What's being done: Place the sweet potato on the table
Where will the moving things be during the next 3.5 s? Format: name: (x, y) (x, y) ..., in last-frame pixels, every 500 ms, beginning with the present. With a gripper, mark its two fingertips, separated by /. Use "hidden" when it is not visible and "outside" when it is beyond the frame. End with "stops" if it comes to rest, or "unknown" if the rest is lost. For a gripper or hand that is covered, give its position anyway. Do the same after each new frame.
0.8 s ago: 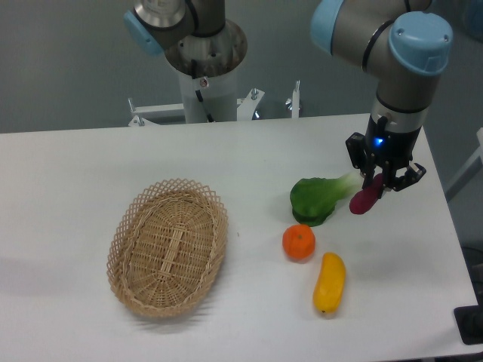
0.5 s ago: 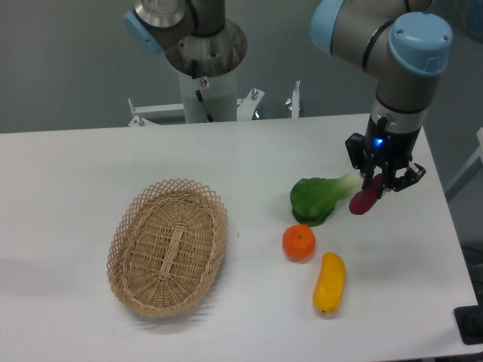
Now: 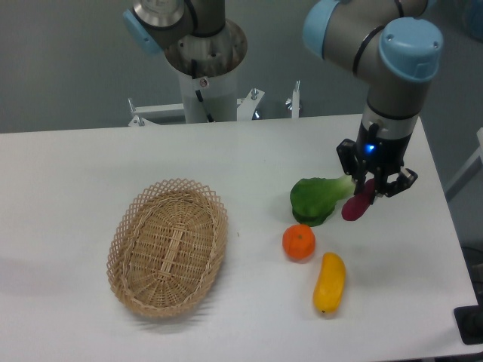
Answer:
purple sweet potato: (361, 201) (333, 227) (295, 279) (275, 296) (269, 290) (266, 287) stops
black robot gripper: (357, 193)/(371, 202) (329, 219)/(343, 228) (290, 273)/(305, 278) (269, 290)/(283, 295) (262, 286)/(276, 291) (254, 280)/(282, 290) (266, 269)/(313, 284) (285, 261)/(336, 276)

